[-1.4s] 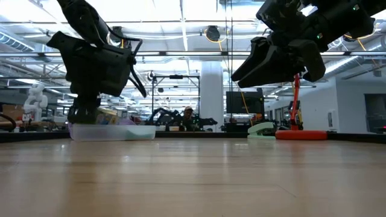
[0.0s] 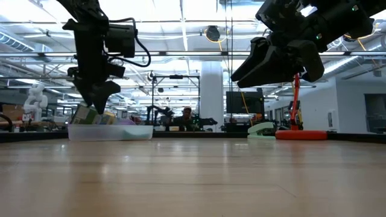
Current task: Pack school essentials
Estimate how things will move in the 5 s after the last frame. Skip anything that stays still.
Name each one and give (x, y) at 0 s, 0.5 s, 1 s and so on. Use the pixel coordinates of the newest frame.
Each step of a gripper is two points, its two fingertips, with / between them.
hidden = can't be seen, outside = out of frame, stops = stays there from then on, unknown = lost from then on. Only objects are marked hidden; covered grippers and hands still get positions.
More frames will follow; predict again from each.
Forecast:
green and yellow crayon box: (92, 119) (92, 119) (92, 120) (93, 120) (94, 119) (96, 119) (97, 121) (98, 126) stops
robot's left gripper: (91, 105)/(101, 114) (91, 101)/(100, 110) (83, 103)/(88, 113) (84, 105)/(87, 113) (89, 107)/(90, 113) (98, 101)/(98, 106) (92, 110)/(93, 116) (100, 104)/(107, 112) (142, 72)/(145, 72) (140, 30)/(140, 29) (124, 49)/(124, 49)
robot's right gripper: (242, 83)/(237, 78) (242, 84)/(236, 78) (242, 84)/(236, 78) (242, 84)/(236, 78) (242, 84)/(236, 78) (242, 84)/(236, 78) (242, 84)/(236, 78) (242, 84)/(236, 78) (233, 70)/(230, 66) (243, 40)/(243, 40) (263, 41)/(263, 41)

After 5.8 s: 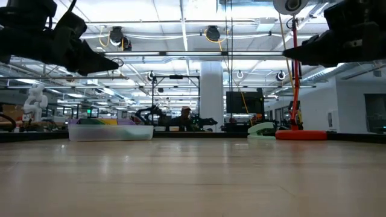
robot's left gripper: (120, 65)/(119, 65) (111, 56)/(111, 56) (108, 52)/(108, 52) (106, 48)/(106, 48) (102, 49)/(102, 49) (90, 39)/(90, 39) (80, 43)/(80, 43) (84, 37)/(84, 37) (87, 48)/(87, 48) stops
robot's right gripper: (285, 49)/(285, 49) (295, 44)/(295, 44) (307, 34)/(307, 34) (301, 51)/(301, 51) (302, 59)/(302, 59) stops

